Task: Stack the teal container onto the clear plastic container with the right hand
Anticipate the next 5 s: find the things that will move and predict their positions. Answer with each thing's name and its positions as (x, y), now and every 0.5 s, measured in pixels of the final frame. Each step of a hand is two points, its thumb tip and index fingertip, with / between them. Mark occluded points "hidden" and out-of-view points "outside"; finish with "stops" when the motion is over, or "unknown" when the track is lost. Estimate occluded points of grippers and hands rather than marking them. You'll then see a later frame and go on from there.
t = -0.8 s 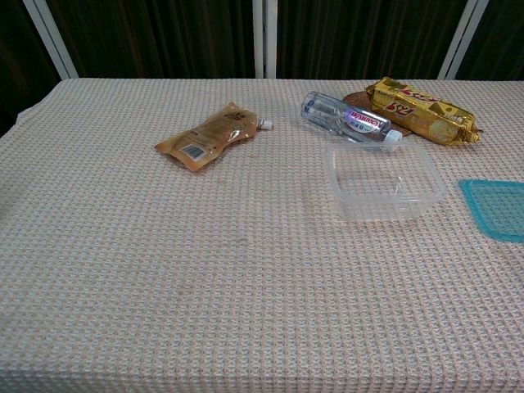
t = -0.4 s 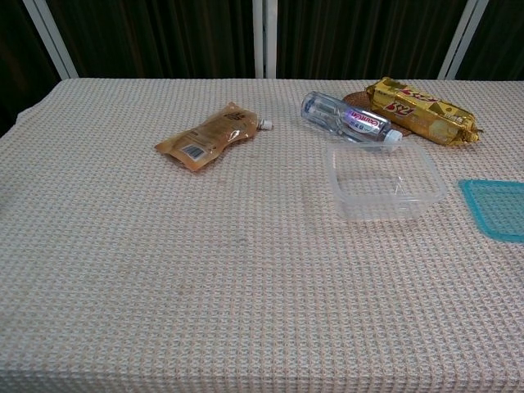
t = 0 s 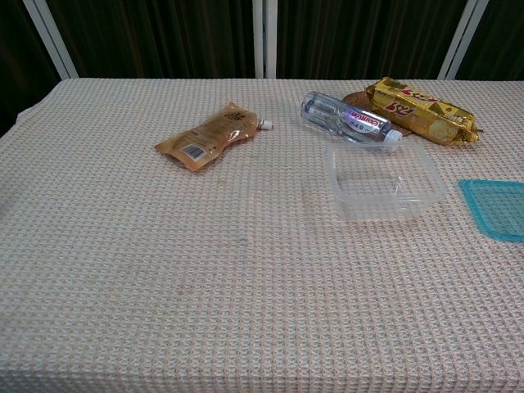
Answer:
teal plastic lid: (521, 210) (521, 210) (521, 210) (522, 206) (522, 160) (453, 154) (403, 158) (388, 168) stops
right robot hand: outside (522, 233)/(512, 151) (517, 246)/(480, 165) (521, 241)/(483, 159) (522, 199)/(492, 109) (448, 191)/(409, 106) (394, 193)/(354, 111) (376, 203)/(343, 121) (377, 206)/(347, 123) (380, 206)/(349, 123) (376, 208)/(346, 125)

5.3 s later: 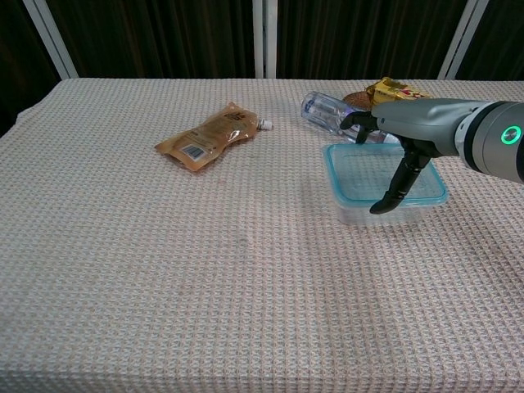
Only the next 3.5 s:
right robot hand: (370, 211)/(341, 127) (377, 215)/(341, 128) (370, 206)/(330, 117) (358, 206)/(314, 116) (358, 221)/(309, 129) (382, 246)/(324, 145) (400, 269)/(335, 163) (451, 211)/(405, 92)

